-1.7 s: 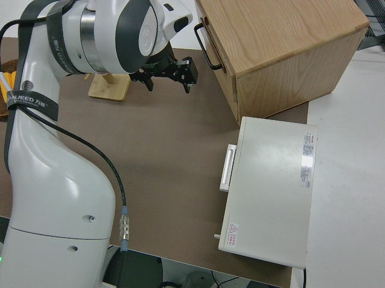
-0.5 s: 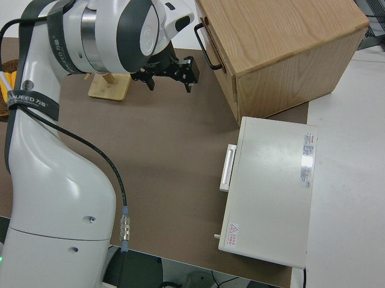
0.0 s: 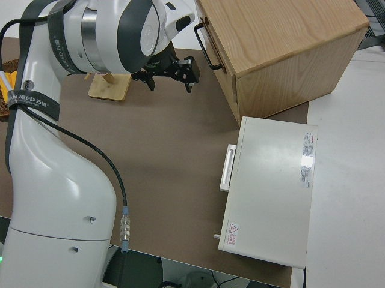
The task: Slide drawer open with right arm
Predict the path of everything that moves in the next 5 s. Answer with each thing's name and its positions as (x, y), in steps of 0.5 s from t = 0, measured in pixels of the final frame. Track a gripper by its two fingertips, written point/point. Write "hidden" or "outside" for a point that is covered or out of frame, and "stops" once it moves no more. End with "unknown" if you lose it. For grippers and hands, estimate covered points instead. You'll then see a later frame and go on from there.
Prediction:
robot's right gripper: (189, 90)/(154, 88) (188, 82)/(154, 83) (169, 71)/(140, 77) (156, 53)/(135, 67) (159, 44)/(147, 64) (163, 43)/(162, 67) (180, 50)/(181, 72) (202, 46)/(205, 69) (205, 42)/(208, 63) (211, 41)/(214, 58) (212, 44)/(213, 49)

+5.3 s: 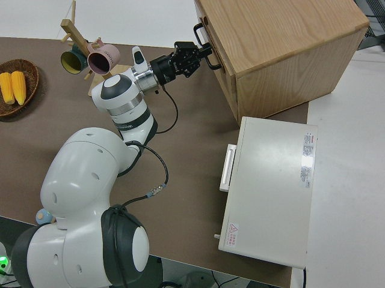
wooden drawer with black handle: (257, 38) (239, 45) (218, 52) (194, 61) (180, 66) stops
small green box: hidden hidden (196, 72) (171, 81) (157, 86) stops
robot's right gripper: (211, 44)/(212, 48) (197, 50)/(198, 53) (170, 60)/(171, 64) (140, 71)/(142, 74) (127, 76)/(129, 79) (125, 75)/(128, 79) (112, 67)/(122, 83) (113, 70)/(122, 87) (104, 79)/(102, 93) (106, 78)/(95, 88) (124, 70)/(102, 78)

